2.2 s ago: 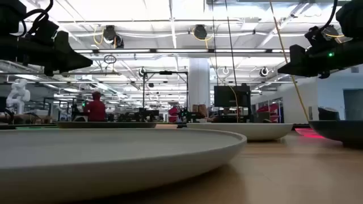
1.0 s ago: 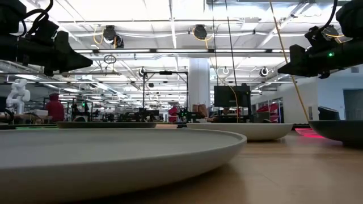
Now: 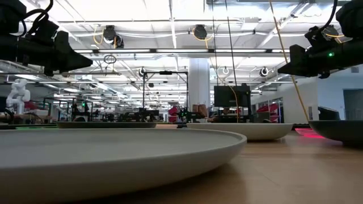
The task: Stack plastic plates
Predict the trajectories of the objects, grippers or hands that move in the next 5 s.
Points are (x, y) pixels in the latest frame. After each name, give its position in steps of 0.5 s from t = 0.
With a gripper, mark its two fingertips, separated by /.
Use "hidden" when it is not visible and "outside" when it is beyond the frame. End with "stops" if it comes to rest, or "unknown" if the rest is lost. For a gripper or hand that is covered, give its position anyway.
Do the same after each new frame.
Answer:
robot's left gripper: (91, 65)/(93, 63) (91, 65)/(93, 63) (91, 65)/(93, 63) (91, 65)/(92, 63) (93, 55)/(94, 51) (92, 37)/(92, 32) (91, 30)/(89, 24) (91, 34)/(90, 29) (88, 31)/(89, 26) stops
robot's right gripper: (278, 75)/(279, 75) (278, 75)/(279, 75) (278, 75)/(279, 75) (278, 70)/(279, 70) (278, 70)/(279, 70) (274, 63)/(274, 63) (266, 32)/(266, 32) (241, 32)/(241, 33) (243, 65)/(244, 66) (258, 90)/(258, 90) (252, 113)/(252, 113)

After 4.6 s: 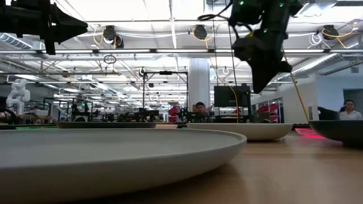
off-white deep plate: (240, 131) (240, 131) (240, 131) (240, 131) (235, 129) (219, 103) (190, 58) (143, 29) (130, 77) (122, 122) (106, 137)
robot's right gripper: (255, 94)/(255, 95) (251, 114)/(252, 114) (248, 114)/(256, 114) (247, 129)/(252, 127) (249, 131)/(250, 131) (241, 100)/(242, 100) (210, 66)/(210, 67) (177, 65)/(177, 65) (172, 93)/(172, 93) (182, 113)/(183, 114) (171, 106)/(176, 112)

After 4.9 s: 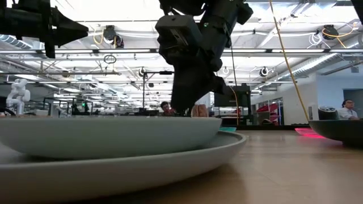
robot's left gripper: (88, 34)/(89, 30) (88, 35)/(89, 30) (90, 45)/(89, 39) (101, 65)/(102, 60) (101, 78)/(102, 78) (108, 97)/(108, 97) (109, 107)/(109, 106) (111, 117)/(110, 117) (107, 125)/(106, 126) (108, 129)/(106, 130) (108, 128)/(108, 128)
robot's right gripper: (173, 108)/(178, 112) (189, 81)/(190, 85) (218, 58)/(216, 60) (225, 27)/(225, 29) (229, 18)/(230, 20) stops

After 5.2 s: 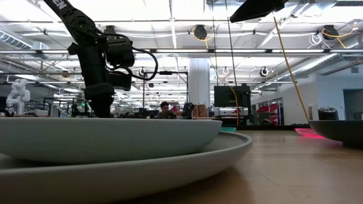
dark deep plate: hidden (113, 108) (130, 31) (121, 72) (113, 98) (110, 102) (107, 106) (105, 110) stops
robot's left gripper: (108, 128)/(108, 128) (117, 95)/(117, 95) (131, 42)/(131, 41) (130, 40)/(130, 38) (127, 78)/(127, 77) (124, 78)/(124, 78) (127, 79)/(127, 76) (135, 69)/(133, 69) (121, 49)/(116, 56) (101, 69)/(91, 72) (92, 89)/(80, 93)
robot's right gripper: (230, 19)/(230, 20) (230, 19)/(230, 20) (230, 19)/(230, 20) (230, 18)/(230, 20) (229, 18)/(230, 20) (229, 18)/(230, 20) (229, 18)/(230, 20) (229, 17)/(230, 20) (224, 29)/(226, 35) (241, 36)/(240, 48) (255, 91)/(251, 96)

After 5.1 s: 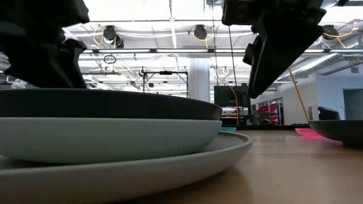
large flat gray plate: (101, 164) (99, 163) (98, 155) (97, 147) stops
off-white deep plate: (103, 140) (101, 139) (105, 135) (109, 131) (109, 130) stops
dark deep plate: (103, 112) (101, 112) (105, 113) (109, 115) stops
dark deep plate: (357, 133) (357, 133) (357, 133) (357, 133) (357, 133) (353, 131) (321, 115) (237, 61) (154, 46) (114, 107) (113, 104)
robot's left gripper: (87, 96)/(78, 100) (82, 125)/(81, 126) (96, 125)/(96, 125) (114, 76)/(114, 76) (102, 35)/(102, 35) (100, 35)/(100, 35) (100, 35)/(100, 35) (100, 35)/(100, 35) (100, 37)/(100, 37) (100, 37)/(100, 37) (99, 42)/(99, 42)
robot's right gripper: (256, 92)/(252, 97) (259, 93)/(254, 98) (264, 98)/(259, 101) (326, 88)/(325, 90) (354, 112)/(356, 111) (351, 137)/(352, 135) (347, 108)/(347, 108) (241, 42)/(241, 42) (189, 32)/(189, 33) (188, 61)/(181, 61) (233, 78)/(226, 77)

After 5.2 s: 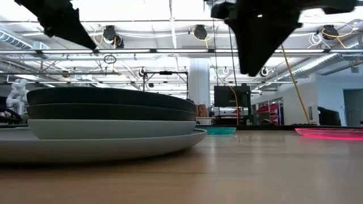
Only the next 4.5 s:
robot's left gripper: (95, 48)/(95, 48) (53, 70)/(53, 70) outside outside outside outside outside outside outside outside
robot's right gripper: (254, 77)/(248, 75) (257, 38)/(255, 38) outside outside stops

